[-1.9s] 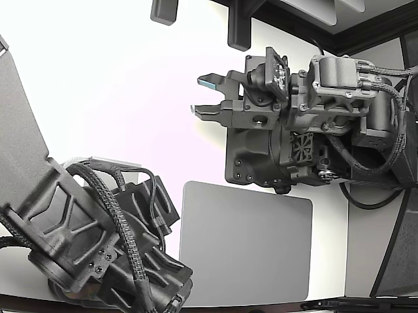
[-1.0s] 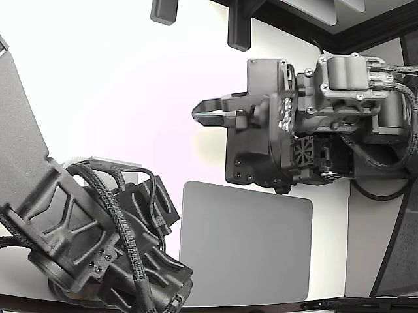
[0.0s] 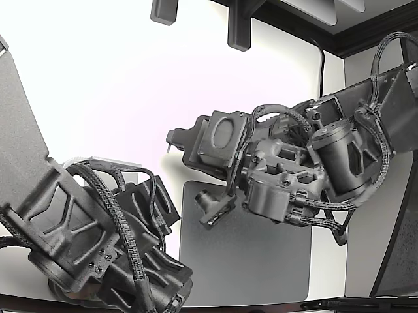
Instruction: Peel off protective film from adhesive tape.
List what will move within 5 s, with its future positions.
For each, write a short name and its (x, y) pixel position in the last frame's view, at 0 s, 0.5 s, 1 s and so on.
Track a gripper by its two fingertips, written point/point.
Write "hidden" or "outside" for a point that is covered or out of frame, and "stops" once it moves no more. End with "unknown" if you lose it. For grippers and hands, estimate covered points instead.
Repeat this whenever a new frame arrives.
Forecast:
right gripper: (167, 136)/(169, 140) (160, 142)/(162, 146) (153, 148)/(155, 152) (149, 153)/(151, 157) (149, 155)/(151, 159) (148, 156)/(150, 160) stops

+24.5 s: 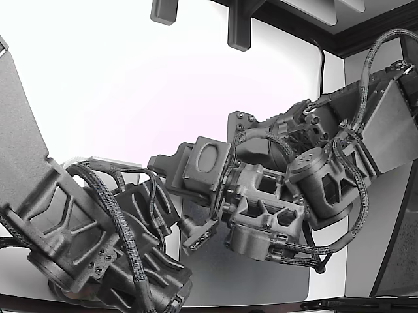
right gripper: (148, 162)/(150, 166) (149, 163)/(151, 167) (150, 164)/(152, 168) (151, 165)/(153, 169) (149, 165)/(151, 169) (146, 164)/(148, 168) (147, 165)/(149, 169) (149, 166)/(151, 170) (150, 167)/(152, 171) (149, 169)/(151, 173) (148, 171)/(150, 175)

